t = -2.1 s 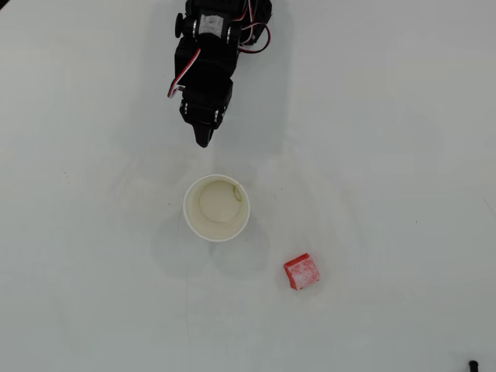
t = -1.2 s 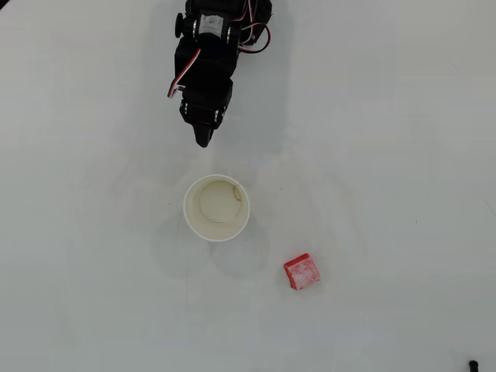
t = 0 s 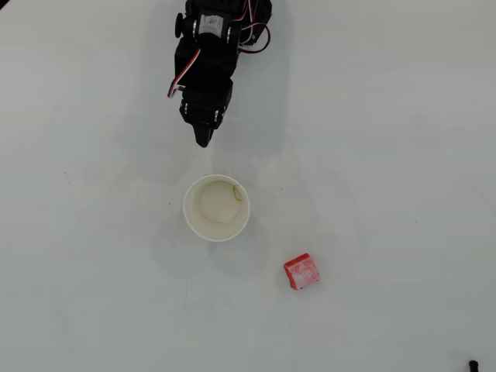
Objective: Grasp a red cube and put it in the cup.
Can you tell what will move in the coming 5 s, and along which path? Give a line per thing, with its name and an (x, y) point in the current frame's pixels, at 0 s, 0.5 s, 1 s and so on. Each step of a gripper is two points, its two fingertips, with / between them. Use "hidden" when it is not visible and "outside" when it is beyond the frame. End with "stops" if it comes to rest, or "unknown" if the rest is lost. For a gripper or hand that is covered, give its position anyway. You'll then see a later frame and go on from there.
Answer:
black robot gripper: (202, 144)/(204, 146) (214, 151)/(216, 153) (242, 158)/(243, 160) (257, 159)/(259, 160) (264, 173)/(268, 174) (277, 199)/(282, 201) (283, 218)/(292, 219) (282, 230)/(298, 229) (283, 244)/(312, 239) (285, 250)/(326, 241) (280, 257)/(326, 246)

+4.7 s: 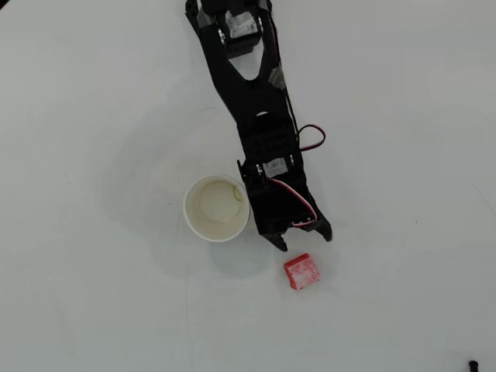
red cube: (301, 271) (301, 271) (301, 271) (301, 271) (301, 271) (301, 271) (300, 272) (299, 273) (299, 274) (294, 276) (291, 278)
white paper cup: (216, 208) (212, 208) (202, 206) (212, 205) (198, 202) stops
black robot gripper: (285, 250)/(329, 239) (277, 261)/(324, 250) (262, 269)/(312, 259) (272, 273)/(321, 262) (280, 274)/(329, 260) (274, 273)/(323, 261) (269, 272)/(318, 262) (272, 273)/(320, 262) (279, 276)/(327, 264) (269, 279)/(317, 269) (263, 281)/(311, 273)

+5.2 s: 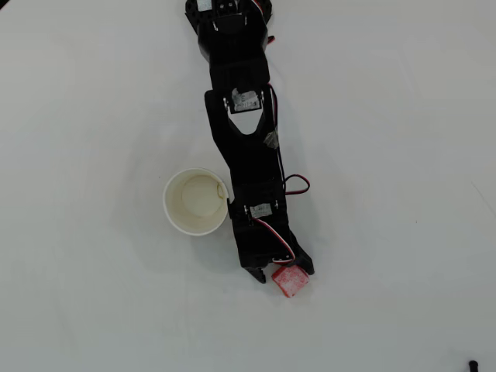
red cube: (291, 278) (291, 278) (291, 278) (295, 279) (301, 282) (301, 283) (285, 288) (268, 296) (245, 287) (221, 275) (206, 260)
black robot gripper: (263, 282)/(312, 274) (268, 277)/(316, 266) (270, 275)/(317, 265) (277, 279)/(325, 267) (285, 287)/(330, 275) (283, 287)/(319, 279) (270, 289)/(300, 284) (252, 295)/(282, 293) (229, 284)/(260, 285) (204, 270)/(237, 274) (189, 254)/(223, 259)

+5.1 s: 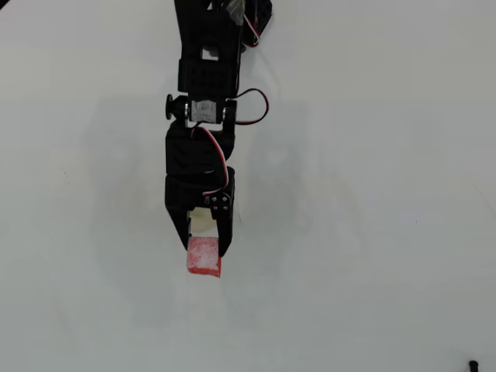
red cube: (204, 257) (184, 238) (171, 227) (173, 235) (173, 232) (181, 224) (194, 217) (200, 211) (201, 204) stops
black robot gripper: (188, 250)/(221, 256) (168, 230)/(201, 239) (157, 219)/(189, 229) (159, 226)/(191, 237) (158, 223)/(190, 234) (166, 215)/(199, 225) (179, 210)/(212, 218) (184, 204)/(218, 212) (183, 202)/(226, 210) (171, 187)/(213, 203) (154, 164)/(183, 192)

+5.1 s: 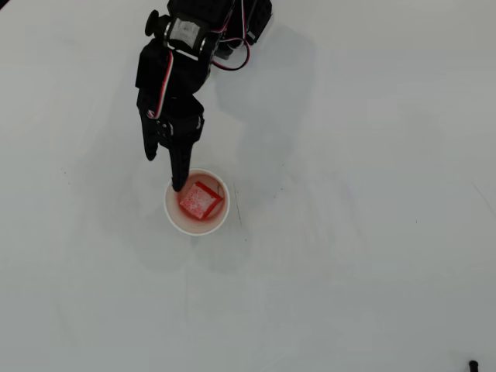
black robot gripper: (150, 159)/(177, 190) (152, 139)/(158, 157) (165, 125)/(164, 129) (181, 120)/(180, 122) (196, 121)/(196, 123) (207, 122)/(207, 125) (211, 124)/(211, 126) (215, 126)/(215, 127) (217, 126)/(217, 128) (217, 126)/(217, 128) (210, 137)/(210, 139)

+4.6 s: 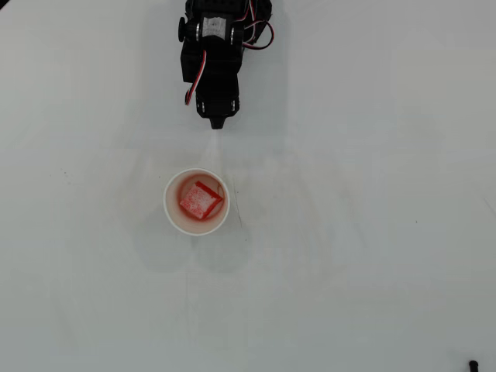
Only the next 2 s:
black robot gripper: (217, 126)/(217, 128) (208, 139)/(208, 142) (200, 154)/(201, 157) stops

